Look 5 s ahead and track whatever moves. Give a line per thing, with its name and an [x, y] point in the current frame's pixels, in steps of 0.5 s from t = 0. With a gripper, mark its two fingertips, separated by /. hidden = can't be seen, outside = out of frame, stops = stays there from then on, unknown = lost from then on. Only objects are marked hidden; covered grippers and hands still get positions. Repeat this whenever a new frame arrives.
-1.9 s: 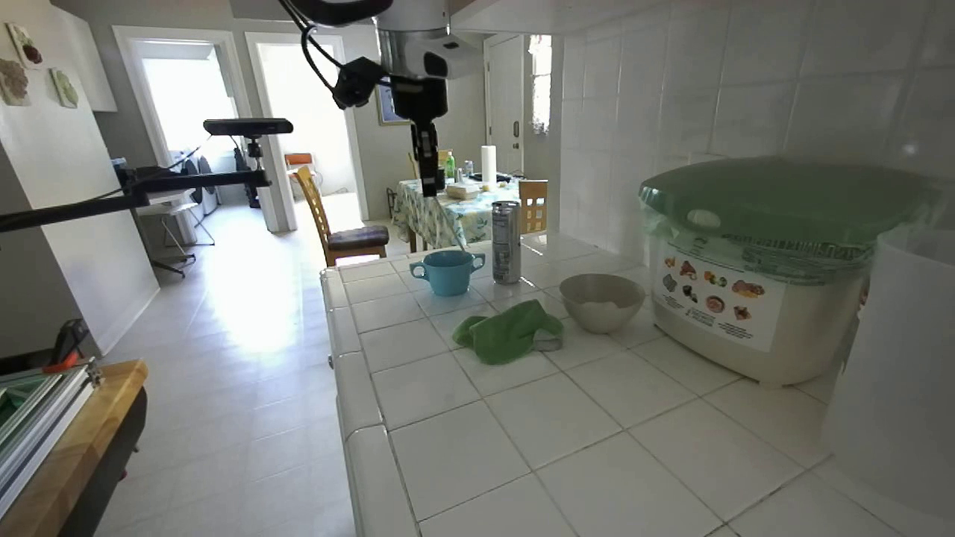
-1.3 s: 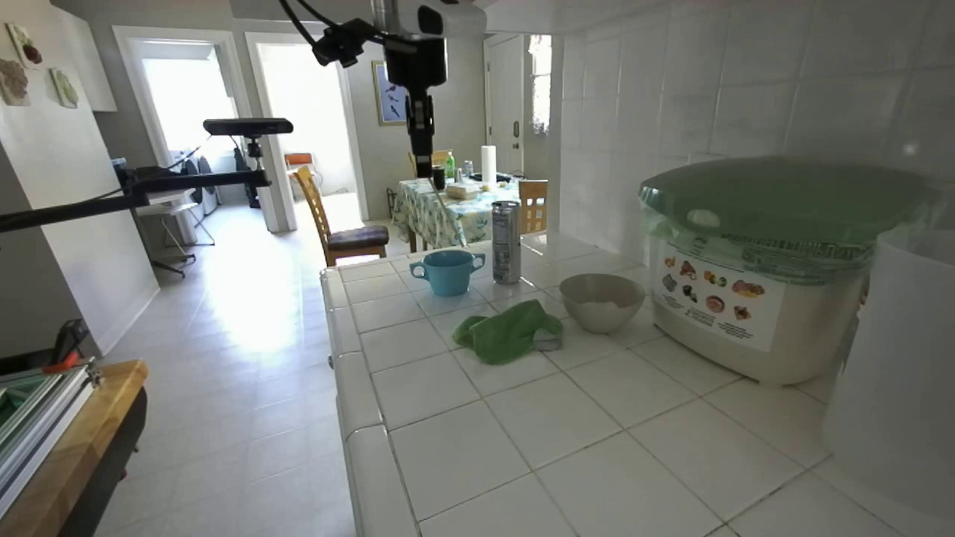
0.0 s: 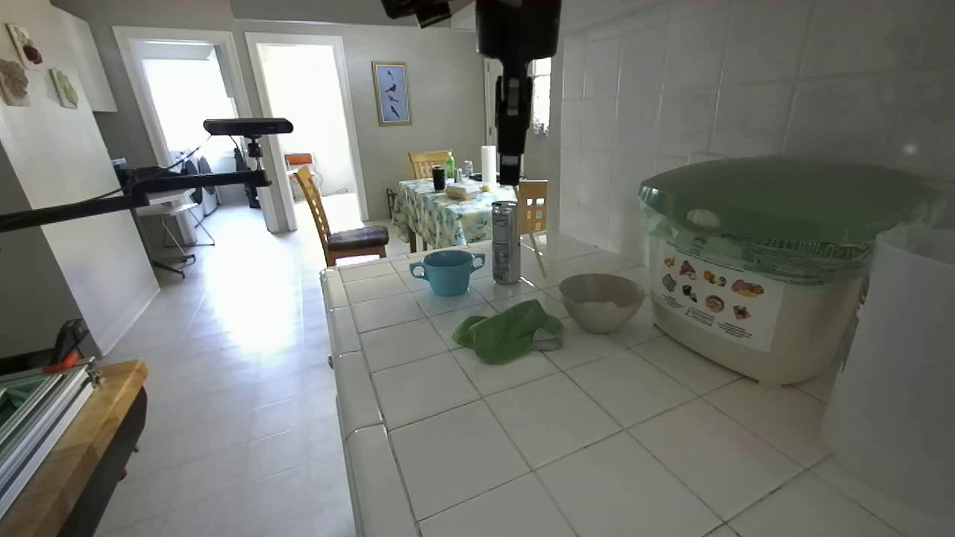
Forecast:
light wooden stick: [528, 228] [546, 237] [567, 251] [579, 253] [573, 273] [576, 284] [584, 285] [581, 271] [567, 268] [543, 275] [538, 280]
beige bowl: [601, 303] [601, 303] [601, 303] [601, 303] [601, 303] [601, 303] [601, 303] [601, 303] [595, 303] [582, 303] [573, 304]
gripper: [511, 186]/[511, 185] [530, 194]/[530, 193] [552, 206]/[551, 205] [561, 213]/[561, 212] [559, 240]/[558, 240] [562, 255]/[561, 255] [571, 260]/[570, 259] [573, 233]/[572, 232] [556, 232]/[555, 232] [525, 241]/[524, 240] [521, 260]/[520, 260]

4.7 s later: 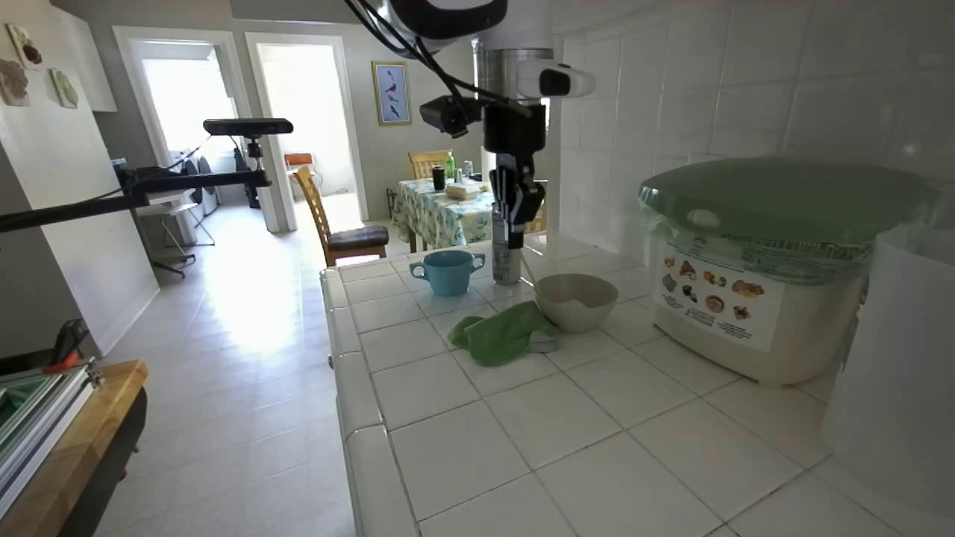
light wooden stick: [533, 279] [542, 281] [552, 283] [540, 284] [527, 285] [518, 288] [527, 294] [548, 284] [551, 274] [539, 269] [504, 277]
beige bowl: [576, 303] [571, 304] [566, 306] [561, 307] [557, 308] [552, 309] stops
green cloth: [503, 334] [497, 337] [491, 340] [487, 341] [483, 341] [479, 342] stops
gripper: [517, 249]/[516, 249] [528, 264]/[527, 263] [539, 253]/[539, 252] [532, 249]/[531, 248] [517, 254]/[516, 253] [502, 261]/[501, 260] [512, 272]/[512, 272] [541, 257]/[540, 256] [538, 244]/[538, 244] [528, 239]/[528, 238] [492, 247]/[491, 246]

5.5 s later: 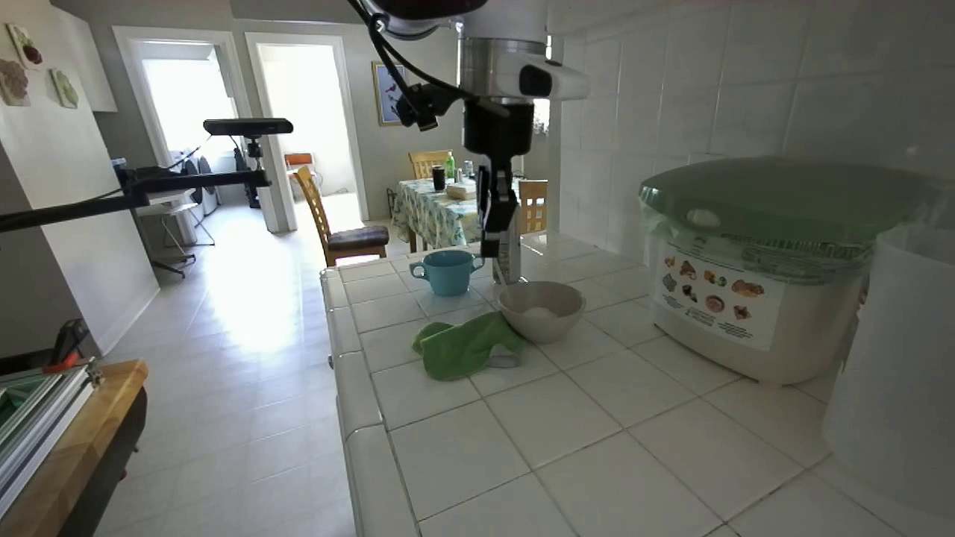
light wooden stick: [504, 285] [519, 273] [514, 241] [494, 192] [472, 201] [451, 210] [446, 227] [443, 245] [443, 255] stops
gripper: [491, 258]/[490, 257] [503, 235]/[502, 234] [497, 193]/[496, 193] [472, 151]/[471, 151] [444, 160]/[443, 160] [435, 179]/[434, 179] [433, 197]/[433, 196] [433, 216]/[433, 216] [434, 230]/[433, 229] [436, 242]/[436, 241] [438, 246]/[433, 239]

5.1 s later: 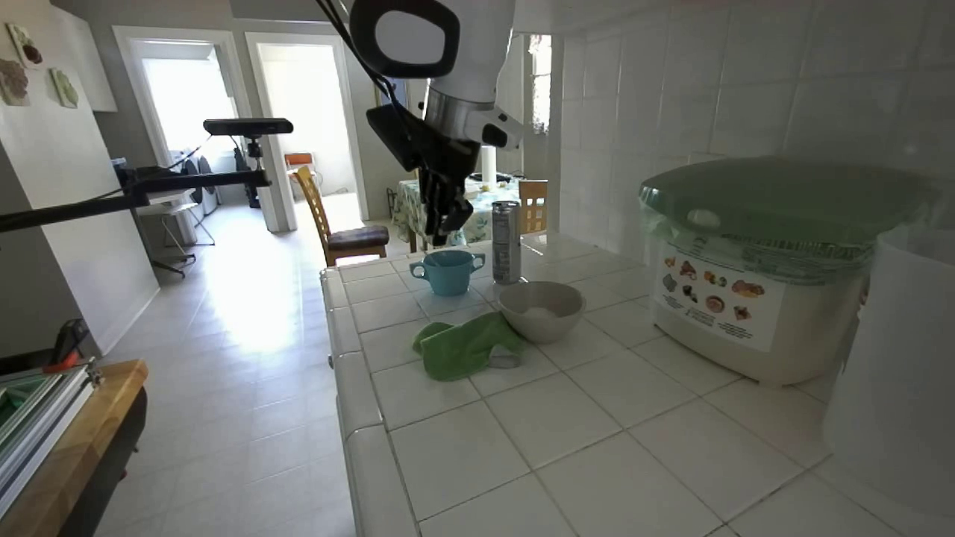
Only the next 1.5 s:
gripper: [439, 246]/[432, 237] [452, 239]/[436, 220] [452, 212]/[437, 199] [423, 192]/[412, 183]

